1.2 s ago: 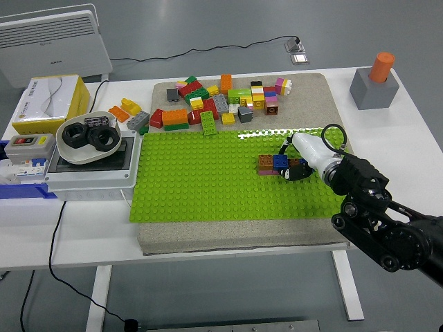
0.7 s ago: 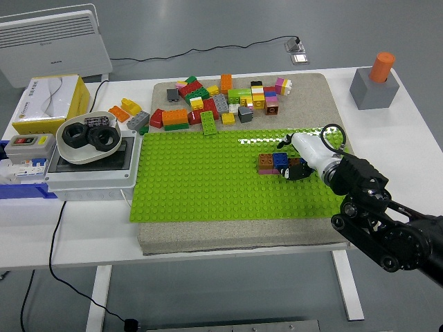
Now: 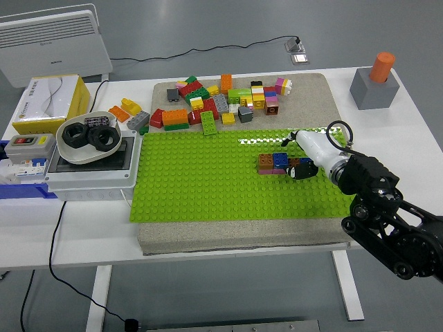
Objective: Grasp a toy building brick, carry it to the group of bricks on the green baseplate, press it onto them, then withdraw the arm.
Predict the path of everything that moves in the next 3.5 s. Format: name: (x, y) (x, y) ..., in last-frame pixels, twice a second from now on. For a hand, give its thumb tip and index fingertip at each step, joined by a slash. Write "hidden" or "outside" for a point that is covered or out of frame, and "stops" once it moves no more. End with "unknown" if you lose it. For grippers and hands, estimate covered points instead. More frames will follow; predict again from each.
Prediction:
white and black robot hand: (284, 168)/(282, 145) (273, 175)/(284, 124) (266, 175)/(285, 156) (261, 174)/(281, 154) (261, 176)/(279, 154) (267, 165)/(285, 144) (311, 136)/(328, 117) (357, 121)/(369, 113)

